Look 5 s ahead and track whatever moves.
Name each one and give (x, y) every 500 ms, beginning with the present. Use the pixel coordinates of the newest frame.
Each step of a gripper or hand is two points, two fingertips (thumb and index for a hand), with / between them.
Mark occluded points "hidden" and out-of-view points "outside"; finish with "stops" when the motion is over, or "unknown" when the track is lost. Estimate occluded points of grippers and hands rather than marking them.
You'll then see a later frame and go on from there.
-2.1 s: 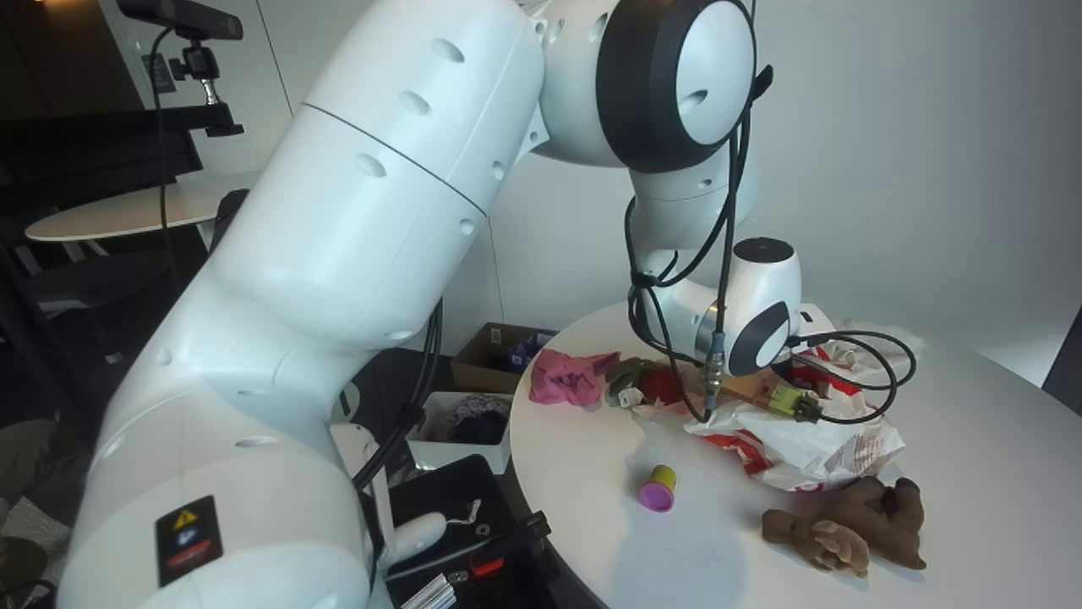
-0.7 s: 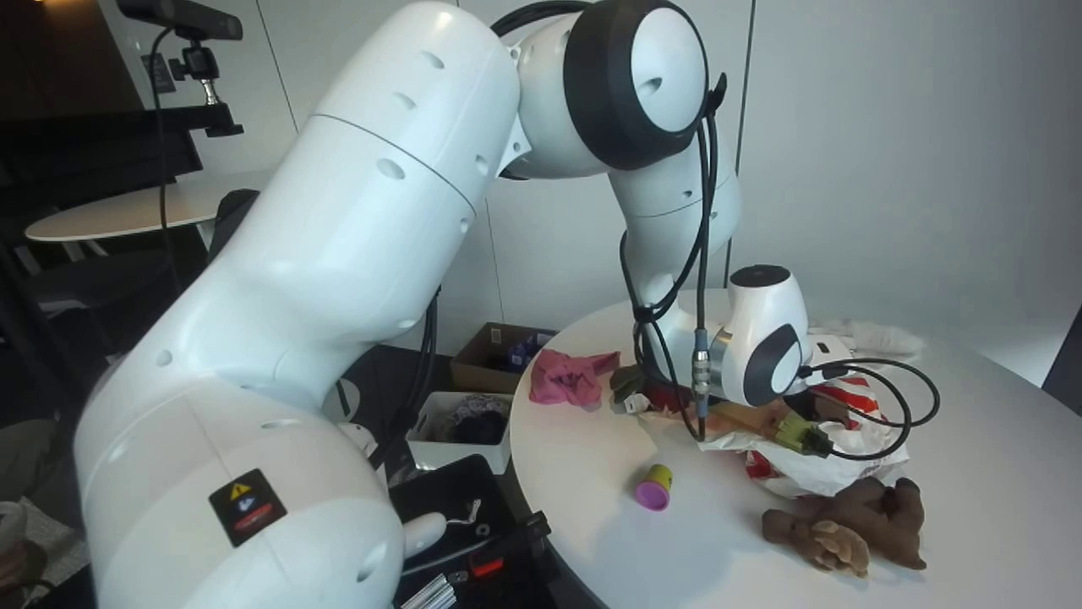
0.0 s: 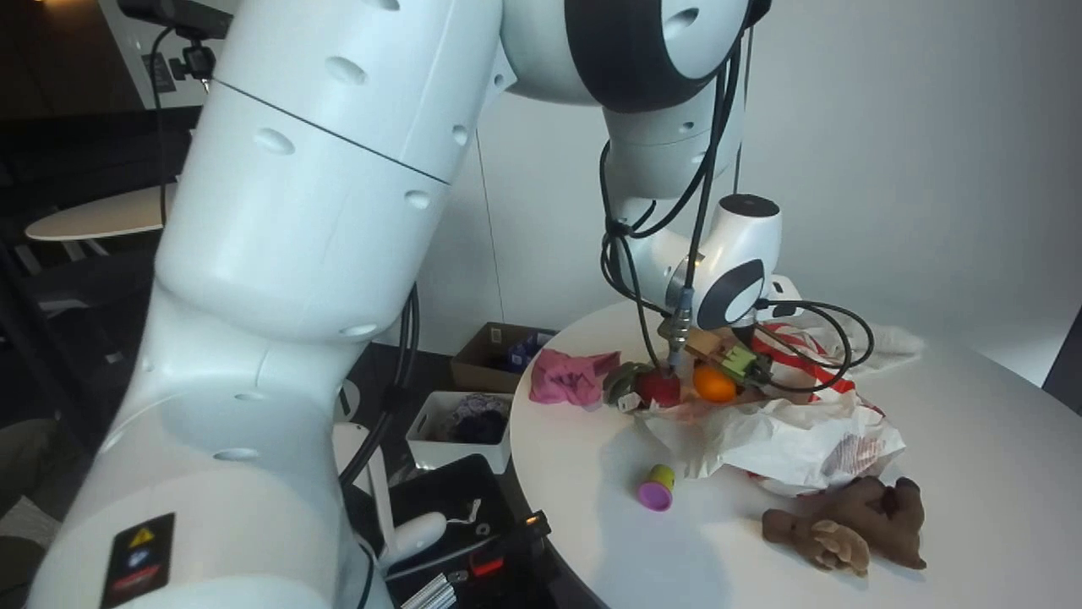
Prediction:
orange: (715, 381) (649, 363) (679, 419) (714, 478) (718, 495) (722, 511) stops
human hand: outside outside outside outside outside outside outside (55, 485)/(70, 499) (68, 485)/(81, 495) (75, 513)/(89, 521) (82, 528)/(95, 538)
gripper: (740, 391)/(702, 370) (669, 375)/(633, 347) (686, 421)/(646, 390) (743, 499)/(701, 462) (754, 507)/(711, 469) (762, 484)/(715, 446) (722, 403)/(674, 376) (726, 387)/(678, 367) (763, 421)/(710, 406) (802, 391)/(748, 385) (824, 402)/(771, 394)

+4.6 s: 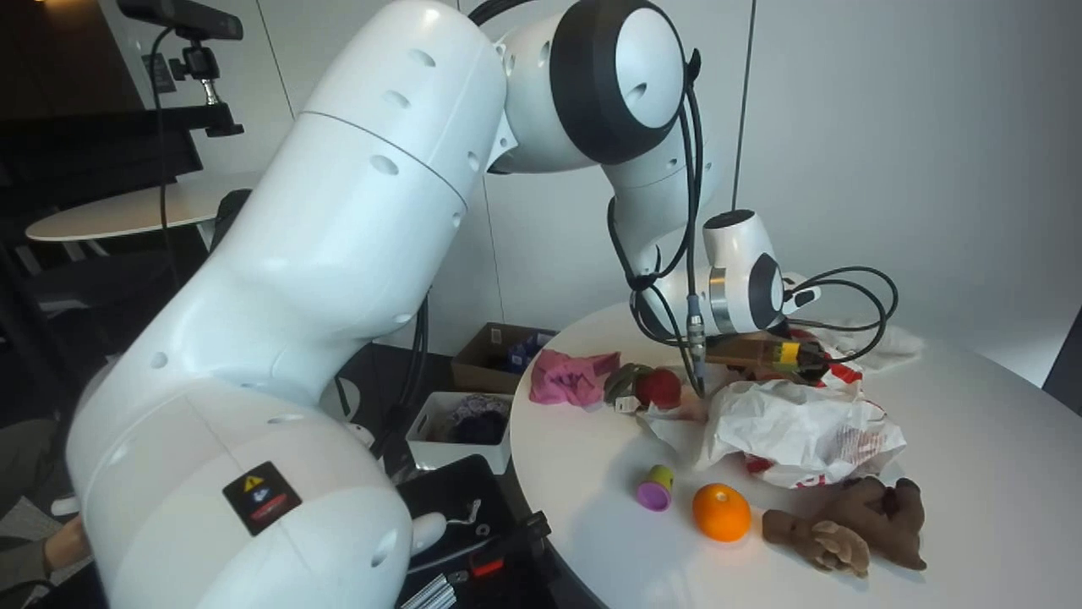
white and red plastic bag: (798, 406) (806, 404) (811, 404) (815, 404) (819, 404) stops
red plush radish with green leaves: (644, 386) (652, 386) (660, 383) (668, 381) (675, 379) stops
human hand: (78, 518)/(91, 528) (83, 530)/(96, 540) (82, 533)/(96, 543) (82, 535)/(95, 545) (81, 536)/(95, 546) outside outside (86, 545)/(98, 557) (41, 501)/(60, 512) outside outside
gripper: (807, 391)/(754, 385) (827, 402)/(775, 392) (844, 408)/(795, 389) (845, 405)/(801, 380) (841, 397)/(815, 380) (849, 391)/(809, 366) (846, 400)/(804, 374) (856, 395)/(825, 379) (846, 395)/(817, 380) (808, 388)/(778, 376) (756, 355)/(723, 346)

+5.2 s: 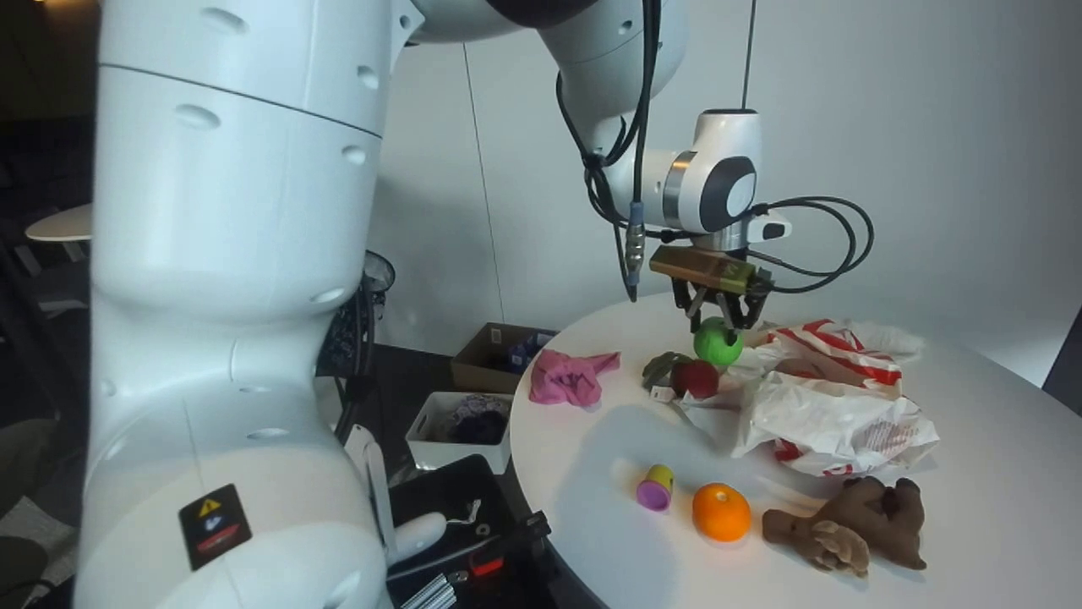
green apple: (717, 342) (691, 389) (677, 420) stops
human hand: outside outside outside outside outside (73, 484)/(86, 492) outside outside outside outside (29, 475)/(46, 485)
gripper: (731, 342)/(697, 331) (698, 392)/(664, 378) (689, 441)/(655, 427) (698, 416)/(647, 398) (729, 362)/(676, 351) (769, 369)/(716, 360) (792, 378)/(740, 368) (825, 388)/(772, 377) (832, 384)/(781, 371) (817, 397)/(780, 387) (810, 392)/(787, 386)

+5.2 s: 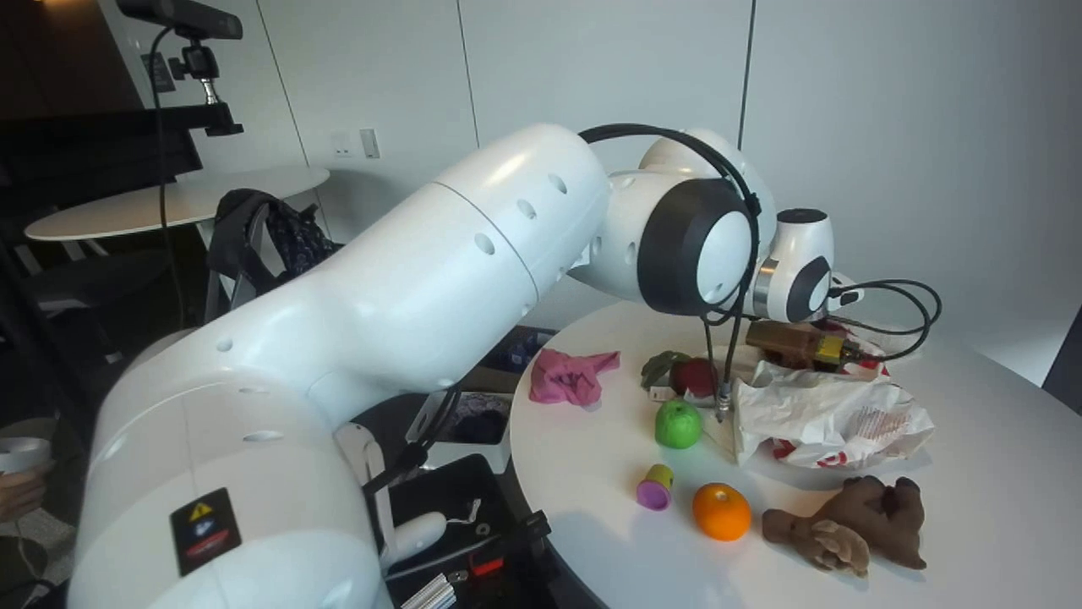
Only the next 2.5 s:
yellow play dough tub with orange lid: hidden hidden (708, 413) (716, 428) (724, 446) (733, 464)
gripper: (814, 384)/(790, 379) (755, 375)/(731, 367) (719, 419)/(695, 406) (737, 464)/(714, 449) (752, 470)/(704, 439) (745, 407)/(694, 383)

